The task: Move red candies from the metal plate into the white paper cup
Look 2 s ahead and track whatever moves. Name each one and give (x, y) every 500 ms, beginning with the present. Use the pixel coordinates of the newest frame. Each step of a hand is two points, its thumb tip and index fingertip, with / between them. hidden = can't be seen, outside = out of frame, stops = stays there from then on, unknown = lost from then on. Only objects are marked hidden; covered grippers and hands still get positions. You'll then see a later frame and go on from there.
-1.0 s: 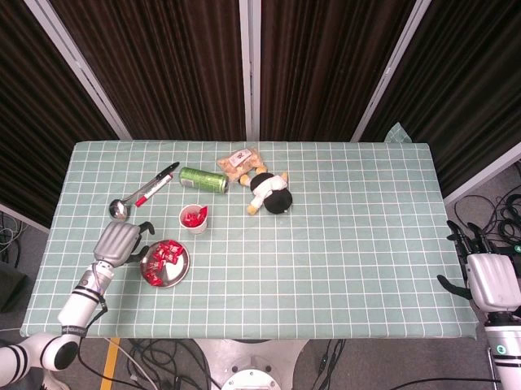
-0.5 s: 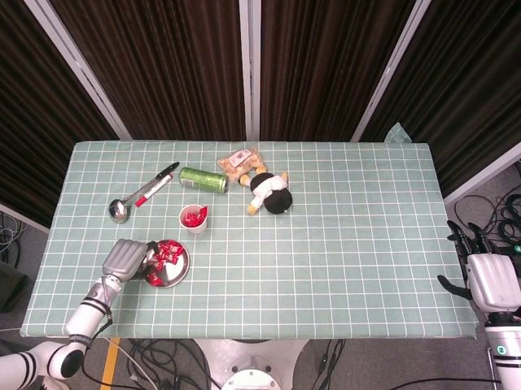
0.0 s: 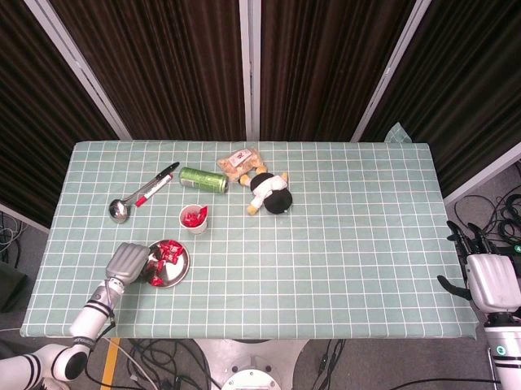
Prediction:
red wrapped candy: (155, 266) (157, 261) (165, 230) (182, 220) (192, 214)
left robot hand: (151, 270)/(151, 259) (154, 266)/(157, 257) (164, 234)/(165, 225) (180, 225)/(183, 215) (188, 220)/(193, 208)

